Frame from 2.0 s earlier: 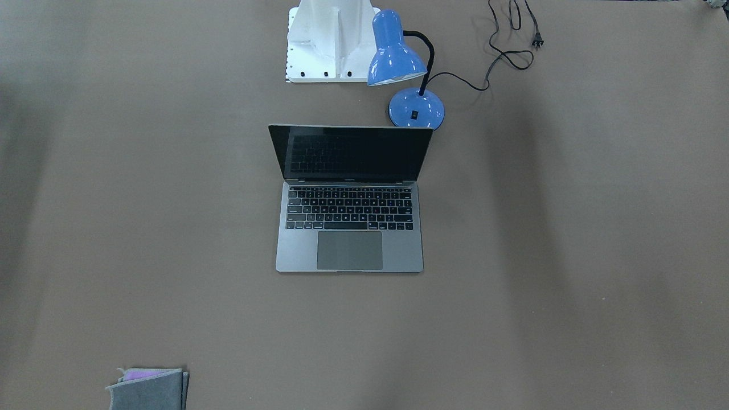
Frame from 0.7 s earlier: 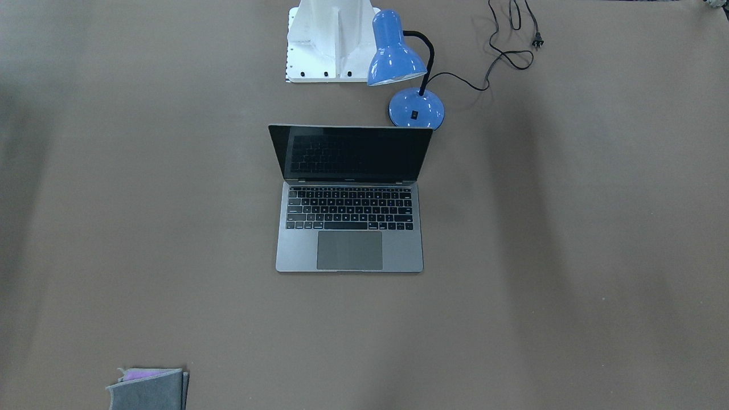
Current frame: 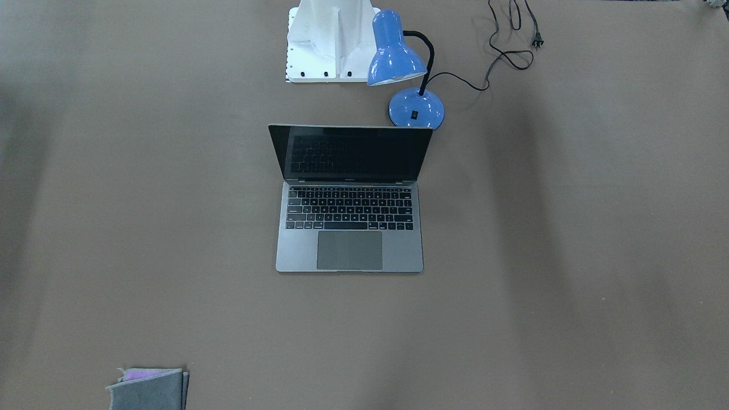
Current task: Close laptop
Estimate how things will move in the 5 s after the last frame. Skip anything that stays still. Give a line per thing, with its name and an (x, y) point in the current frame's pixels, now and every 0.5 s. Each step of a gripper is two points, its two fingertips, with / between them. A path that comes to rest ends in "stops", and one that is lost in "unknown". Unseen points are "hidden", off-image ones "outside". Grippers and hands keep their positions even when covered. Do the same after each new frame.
robot's left gripper: outside outside outside outside (670, 207)/(630, 200) (558, 196)/(533, 193) (510, 169)/(510, 169) (468, 137)/(468, 137) (444, 121)/(444, 121) (426, 115)/(426, 115) (414, 114)/(414, 114)
robot's right gripper: outside outside outside outside (71, 191)/(27, 207) (161, 167)/(129, 174) (203, 138)/(193, 141) (226, 110)/(226, 110) (245, 93)/(245, 93) (263, 98)/(263, 98) (280, 110)/(280, 110)

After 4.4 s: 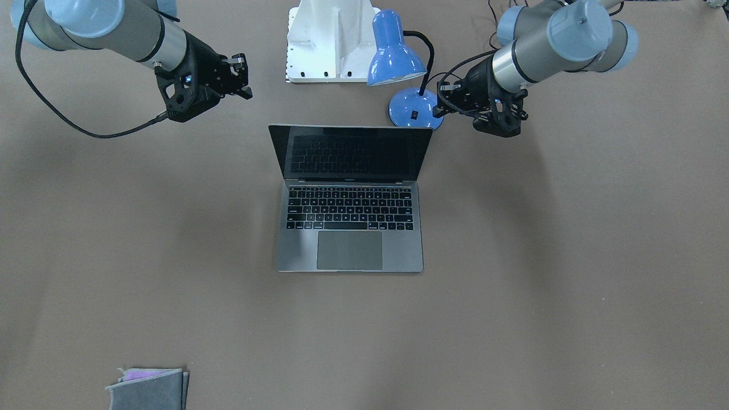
silver laptop: (350, 199) (350, 199) (350, 199) (350, 200) (350, 202) (350, 208) (350, 221) stops
robot's left gripper: (431, 116)/(431, 116) (418, 113)/(418, 113) (400, 116)/(400, 116) (392, 117)/(392, 117) (391, 129)/(391, 129) (391, 155)/(391, 155) (400, 173)/(400, 173) (397, 190)/(397, 190) (400, 223)/(400, 223) (402, 235)/(402, 235) (402, 240)/(402, 240)
robot's right gripper: (258, 96)/(258, 96) (276, 108)/(276, 108) (285, 112)/(285, 112) (291, 122)/(291, 122) (292, 132)/(292, 132) (290, 140)/(290, 140) (296, 164)/(296, 164) (293, 194)/(293, 194) (297, 204)/(297, 204) (303, 226)/(303, 226) (306, 245)/(306, 245)

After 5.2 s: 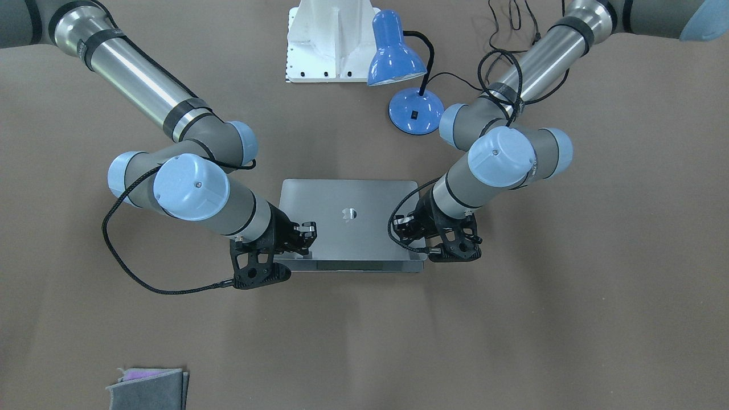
robot's left gripper: (400, 243)/(400, 243) (402, 249)/(402, 249) (404, 252)/(404, 252) (401, 254)/(401, 254) (407, 260)/(406, 260) (486, 272)/(455, 274) (622, 251)/(577, 253) (720, 190)/(674, 196) outside outside outside
robot's right gripper: (308, 248)/(308, 248) (310, 255)/(310, 255) (314, 257)/(314, 257) (318, 261)/(318, 261) (299, 268)/(299, 268) (212, 276)/(201, 277) (107, 277)/(64, 281) outside outside outside outside

